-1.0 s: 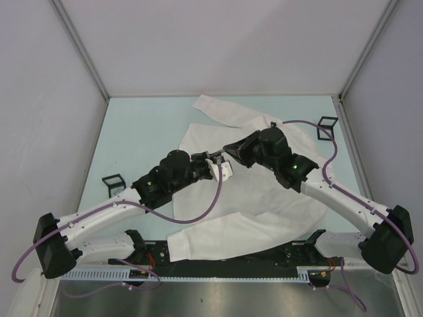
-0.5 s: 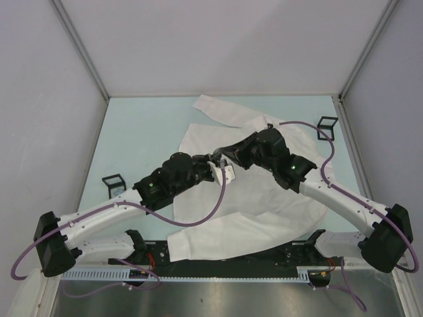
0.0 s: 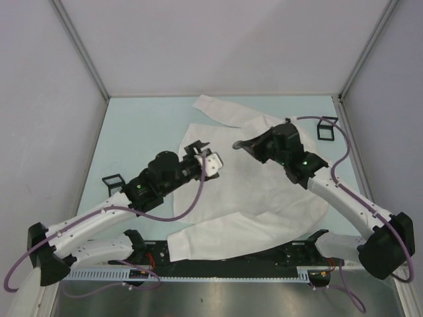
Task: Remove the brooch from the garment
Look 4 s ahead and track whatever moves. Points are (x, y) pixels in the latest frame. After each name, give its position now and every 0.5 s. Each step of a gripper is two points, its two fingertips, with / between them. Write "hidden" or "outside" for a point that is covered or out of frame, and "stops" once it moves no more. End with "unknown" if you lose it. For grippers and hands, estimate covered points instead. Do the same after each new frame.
small round grey brooch: (237, 145) (320, 139) hidden hidden hidden hidden hidden hidden (325, 133)
robot's left gripper: (209, 143)/(219, 160) (203, 136)/(217, 151) (204, 137)/(217, 151) (205, 138)/(218, 152) (205, 138)/(218, 152) (204, 138)/(218, 152) (204, 138)/(218, 152) (204, 138)/(218, 152) (202, 136)/(215, 150)
robot's right gripper: (243, 144)/(243, 144) (325, 139)/(325, 139) (334, 136)/(334, 136) (334, 127)/(334, 127) (332, 125)/(332, 125) (331, 129)/(331, 129) (330, 127)/(331, 128) (329, 126)/(330, 129) (333, 125)/(337, 132)

